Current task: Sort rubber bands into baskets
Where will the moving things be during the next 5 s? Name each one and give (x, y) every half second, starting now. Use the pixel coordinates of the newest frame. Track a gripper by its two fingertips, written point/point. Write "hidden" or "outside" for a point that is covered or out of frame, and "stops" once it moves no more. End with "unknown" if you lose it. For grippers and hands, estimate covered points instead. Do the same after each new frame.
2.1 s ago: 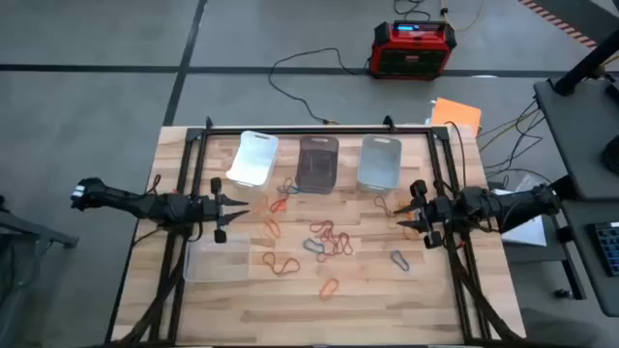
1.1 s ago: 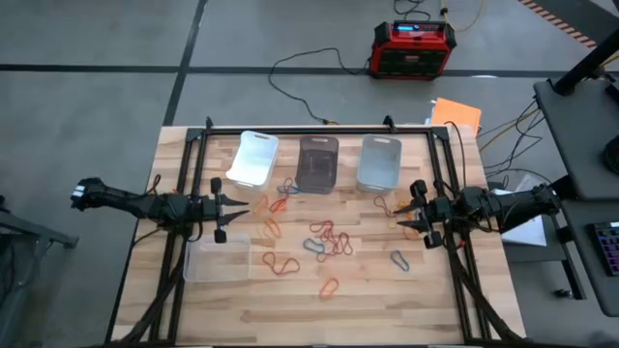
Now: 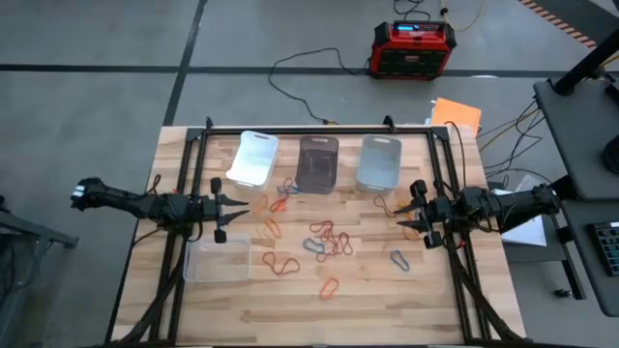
red rubber band: (328, 236) (328, 236) (328, 236) (328, 236) hidden hidden hidden hidden hidden hidden (315, 227)
robot's left gripper: (249, 205)/(249, 210) (246, 225)/(245, 231) (244, 228)/(241, 233) (249, 229)/(247, 234) (260, 229)/(259, 234) (277, 226)/(276, 231) (274, 221)/(274, 226) (276, 219)/(275, 224) stops
robot's right gripper: (394, 225)/(392, 217) (398, 221)/(396, 213) (380, 207)/(379, 200) (364, 214)/(366, 207) (357, 227)/(357, 219) (344, 232)/(344, 225) (328, 232)/(328, 225) (332, 236)/(332, 231) (332, 232)/(332, 232) (326, 228)/(326, 228) (310, 218)/(310, 218)

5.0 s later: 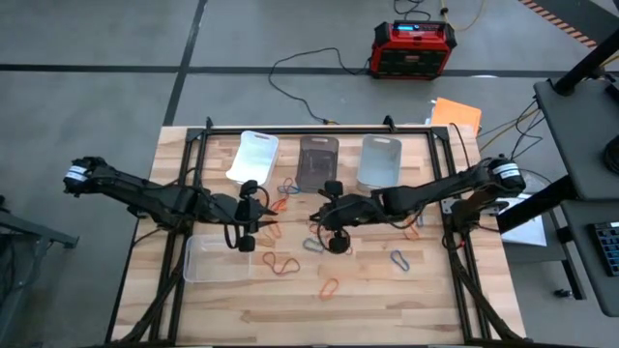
red rubber band: (315, 227) (315, 204) (313, 179) (315, 157) hidden hidden hidden hidden hidden (321, 171) (321, 171)
robot's left gripper: (277, 215)/(277, 221) (260, 200)/(261, 205) (256, 184)/(257, 189) (254, 176)/(255, 181) (260, 181)/(261, 186) (262, 182)/(263, 187) (262, 182)/(263, 187) (262, 182)/(263, 187) (262, 184)/(263, 190) (273, 200)/(274, 206) (287, 220)/(288, 226)
robot's right gripper: (310, 218)/(310, 218) (310, 193)/(310, 193) (307, 167)/(307, 167) (312, 139)/(312, 139) (312, 149)/(312, 149) (313, 159)/(313, 159) (316, 158)/(316, 158) (316, 160)/(317, 159) (314, 161)/(318, 156) (319, 192)/(320, 186) (339, 219)/(340, 213)

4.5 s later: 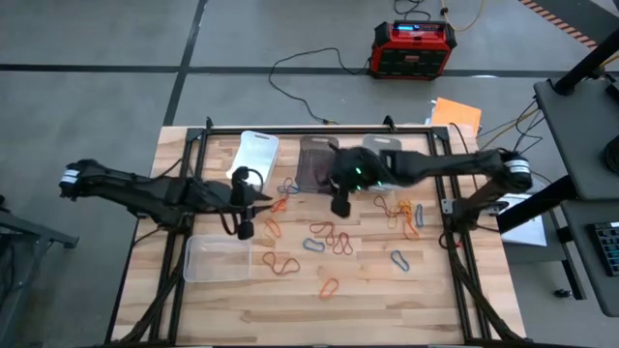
robot's left gripper: (273, 200)/(274, 206) (287, 220)/(288, 226) (301, 236)/(301, 241) (308, 244)/(308, 249) (307, 236)/(308, 248) (307, 237)/(308, 248) (308, 245)/(308, 245) (303, 241)/(303, 241) (272, 186)/(272, 186) (248, 148)/(248, 148) (251, 156)/(251, 156)
robot's right gripper: (319, 192)/(320, 186) (339, 219)/(340, 213) (341, 224)/(343, 214) (347, 230)/(348, 219) stops

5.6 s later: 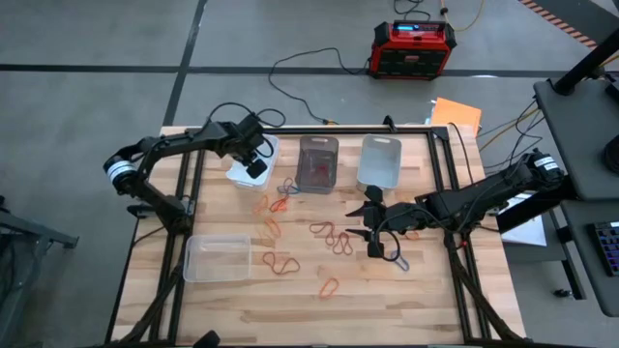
robot's left gripper: (251, 158)/(251, 158) (252, 156)/(255, 160) (269, 171)/(271, 177) stops
robot's right gripper: (346, 229)/(346, 217) (345, 229)/(345, 217) (346, 211)/(350, 202) (371, 217)/(378, 213) (383, 228)/(392, 223) (383, 226)/(390, 222) (383, 227)/(389, 224) (385, 226)/(385, 226) (377, 222)/(377, 222) (349, 204)/(349, 204) (340, 178)/(340, 178)

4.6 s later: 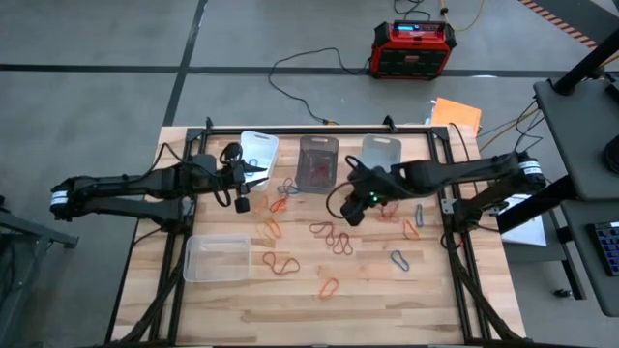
robot's left gripper: (267, 170)/(268, 177) (267, 171)/(268, 177) (267, 171)/(268, 177) (267, 171)/(268, 177) (267, 171)/(268, 177) (267, 171)/(268, 177) (268, 177)/(269, 183) (269, 197)/(270, 203) (273, 219)/(273, 225) (278, 228)/(278, 233) (277, 230)/(276, 238)
robot's right gripper: (345, 198)/(345, 198) (343, 173)/(343, 173) (363, 151)/(363, 151) (379, 151)/(379, 151) (380, 160)/(380, 160) (375, 157)/(375, 157) (375, 159)/(377, 158) (372, 160)/(379, 154) (353, 179)/(360, 170) (349, 202)/(355, 191) (352, 206)/(359, 195)

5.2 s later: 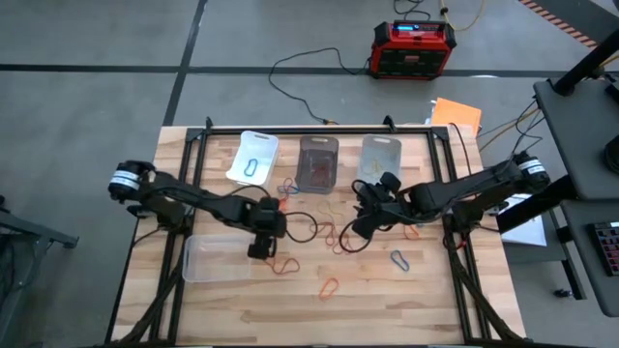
robot's left gripper: (277, 226)/(274, 238) (282, 220)/(279, 234) (283, 224)/(279, 237) (281, 227)/(278, 236) (288, 229)/(288, 229) (290, 229)/(290, 229) (237, 253)/(237, 253) (221, 255)/(221, 255) (221, 253)/(221, 253) (222, 251)/(222, 256) (248, 244)/(246, 252)

